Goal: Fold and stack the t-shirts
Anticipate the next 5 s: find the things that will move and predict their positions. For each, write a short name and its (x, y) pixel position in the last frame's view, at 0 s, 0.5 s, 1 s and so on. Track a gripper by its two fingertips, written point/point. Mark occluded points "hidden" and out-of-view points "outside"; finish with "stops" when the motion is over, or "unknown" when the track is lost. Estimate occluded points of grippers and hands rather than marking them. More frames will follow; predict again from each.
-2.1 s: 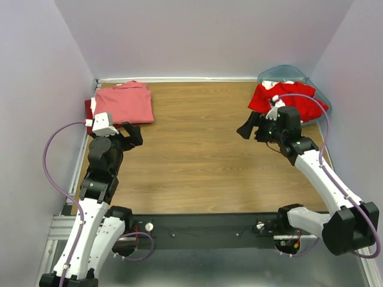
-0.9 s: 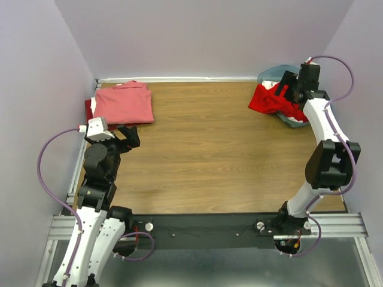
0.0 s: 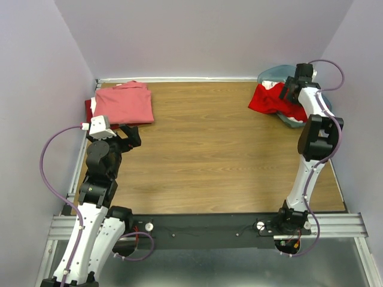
red t-shirt: (286, 100) (286, 100) (287, 96) (289, 86) (236, 76) (212, 107) (205, 131) (203, 136) (203, 136) (203, 136) (201, 139)
robot's left gripper: (115, 131)/(135, 126) (115, 131)/(135, 126) (113, 131)/(134, 126) (113, 131)/(133, 126) (113, 131)/(134, 126) (120, 133)/(139, 128) (156, 152)/(172, 150) (172, 157)/(187, 155) (180, 150)/(193, 148) (188, 148)/(188, 148) (182, 124)/(182, 124)
robot's right gripper: (284, 99)/(299, 105) (296, 99)/(296, 99) (300, 93)/(300, 93) (311, 43)/(311, 43) (255, 27)/(255, 27) (241, 109)/(254, 114) (229, 140)/(241, 144) (215, 153)/(227, 157) (215, 156)/(227, 161) (219, 160)/(219, 160) (236, 140)/(236, 140)

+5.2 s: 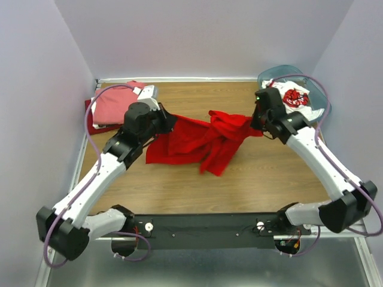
red t-shirt: (200, 140) (210, 152) (212, 158) stops
robot's left gripper: (176, 117)/(176, 117) (158, 136)/(171, 133) (162, 159)/(173, 158) (169, 172)/(178, 171) (171, 173)/(178, 172) (170, 175)/(178, 175) (174, 174)/(175, 174) (174, 166)/(174, 166) (160, 155)/(160, 155) stops
robot's right gripper: (254, 122)/(254, 122) (259, 129)/(269, 131) (251, 146)/(264, 149) (248, 149)/(260, 153) (247, 151)/(260, 154) (246, 150)/(259, 153) (246, 150)/(259, 154) (243, 151)/(255, 155) (249, 151)/(262, 155) (254, 147)/(263, 150) (255, 150)/(259, 151)

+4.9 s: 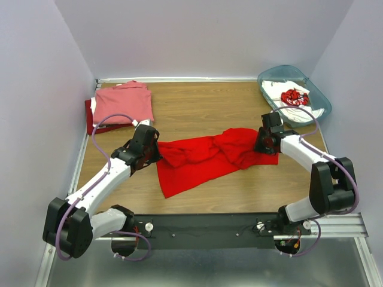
red t-shirt: (212, 158) (212, 157) (208, 130) (210, 95) (218, 101) (215, 112) (206, 95) (219, 75) (214, 115) (214, 136) (216, 143)
robot's left gripper: (160, 155)/(160, 155) (154, 149)/(154, 149) (137, 93)/(137, 93) (118, 54)/(118, 54) (70, 63)/(70, 63) (120, 60)/(120, 60) (121, 52)/(121, 52) (76, 67)/(76, 67) (64, 76)/(64, 76) (108, 75)/(108, 75) (110, 79)/(129, 71)
robot's right gripper: (255, 150)/(260, 151) (259, 144)/(259, 144) (291, 76)/(291, 76) (323, 32)/(323, 32) outside (316, 29)/(316, 29) (312, 27)/(312, 27) (366, 17)/(366, 17) outside (298, 35)/(298, 35) (247, 77)/(261, 83)

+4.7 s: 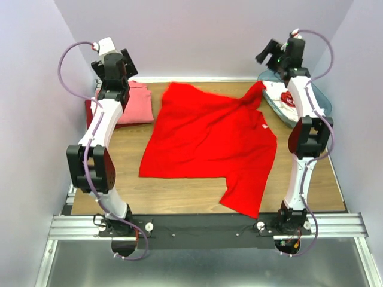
robot's left gripper: (107, 71)/(126, 64) (122, 115)/(140, 109) (134, 153)/(151, 146) (141, 165)/(157, 158) (141, 173)/(155, 166) (142, 174)/(152, 168) (141, 172)/(150, 167) (141, 171)/(147, 168) (146, 167)/(146, 167) (147, 147)/(147, 147) (148, 145)/(148, 145)
robot's right gripper: (257, 57)/(271, 64) (237, 93)/(253, 97) (224, 122)/(240, 125) (213, 137)/(229, 139) (211, 135)/(227, 138) (210, 134)/(226, 137) (209, 129)/(224, 132) (209, 128)/(224, 131) (210, 130)/(226, 133) (220, 152)/(237, 156) (238, 191)/(257, 199)

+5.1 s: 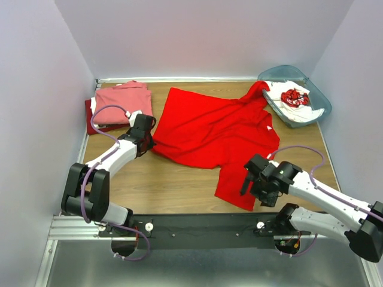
red t-shirt: (218, 139) (218, 139) (218, 139) (217, 139) (216, 137) (213, 133) (212, 133) (212, 134) (212, 135) (210, 138) (206, 141)
robot's left gripper: (148, 144)/(148, 144) (145, 144)/(145, 144) (145, 146)/(145, 146) (144, 146)/(144, 146) (142, 146)/(142, 146) (138, 145)/(138, 145) (135, 148)/(135, 148) (138, 150)/(138, 150) (137, 146)/(137, 146) (135, 152)/(135, 152) (124, 154)/(124, 154)
robot's right gripper: (242, 194)/(260, 203) (248, 205)/(259, 211) (248, 208)/(253, 211) (249, 207)/(249, 207) (253, 200)/(253, 200) (247, 179)/(247, 179) (248, 183)/(248, 183) (240, 178)/(240, 178) (236, 183)/(236, 183) (250, 196)/(250, 196) (250, 195)/(250, 195)

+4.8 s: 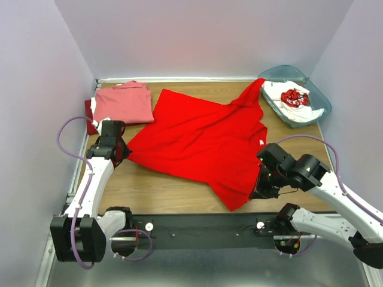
red t-shirt: (206, 142) (206, 140) (205, 138) (206, 135) (206, 134) (206, 133) (206, 133) (206, 133) (206, 133) (207, 133) (210, 133)
robot's left gripper: (124, 154)/(124, 154) (129, 151)/(129, 151) (133, 137)/(133, 137) (136, 132)/(136, 132) (135, 123)/(135, 123) (138, 124)/(138, 124) (130, 124)/(145, 120) (129, 141)/(144, 137) (127, 143)/(142, 138) (125, 143)/(140, 138) (125, 146)/(140, 141)
robot's right gripper: (250, 197)/(250, 197) (240, 181)/(240, 181) (245, 158)/(245, 158) (252, 145)/(252, 145) (255, 139)/(255, 139) (255, 138)/(255, 138) (244, 127)/(259, 133) (252, 152)/(267, 161) (257, 164)/(265, 170) (261, 168)/(261, 168) (272, 171)/(272, 171)

